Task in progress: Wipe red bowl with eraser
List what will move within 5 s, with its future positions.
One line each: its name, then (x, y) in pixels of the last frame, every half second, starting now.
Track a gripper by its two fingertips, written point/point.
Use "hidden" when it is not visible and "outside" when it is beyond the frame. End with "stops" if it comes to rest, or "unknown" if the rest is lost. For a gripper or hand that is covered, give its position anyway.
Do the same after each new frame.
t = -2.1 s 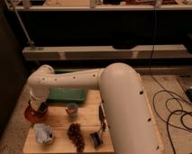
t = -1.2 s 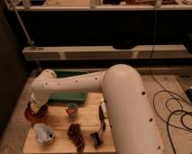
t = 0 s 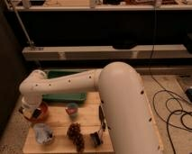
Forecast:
pale yellow eraser: (28, 113) (34, 115) (39, 110) (39, 107) (31, 106) (25, 111) (23, 115) (26, 119) (34, 117) (39, 112) (38, 105)
robot's right gripper: (30, 113)/(29, 115) (36, 115)/(35, 117) (41, 110)/(40, 111) (41, 107)/(41, 108) (32, 106)/(32, 107) (27, 110)/(26, 111) (24, 116)/(23, 117) (27, 120)/(26, 121) (35, 118)/(35, 119) (42, 111)/(41, 112) (42, 105)/(41, 106)

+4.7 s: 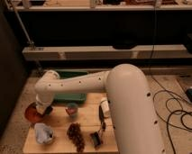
pale yellow eraser: (41, 110) (36, 102) (23, 103) (20, 107) (27, 110) (33, 108) (36, 105) (32, 105) (29, 110) (32, 113) (35, 110)
robot's right gripper: (43, 110)/(42, 111) (37, 102)/(37, 103) (24, 102)/(23, 103) (21, 108)/(20, 109) (30, 111)/(29, 112) (36, 108)/(35, 109) (40, 104)/(39, 105) (33, 105)/(32, 106) (29, 109)/(28, 110) (33, 114)/(32, 115) (42, 109)/(41, 110)

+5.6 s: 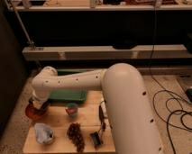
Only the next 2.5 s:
pale yellow eraser: (37, 104) (30, 107) (23, 109) (28, 112) (33, 110) (38, 106)
robot's right gripper: (39, 104)/(39, 105) (29, 103)/(29, 104) (23, 107)/(23, 108) (30, 112)/(29, 113) (34, 111)/(34, 112) (40, 105)/(39, 106)

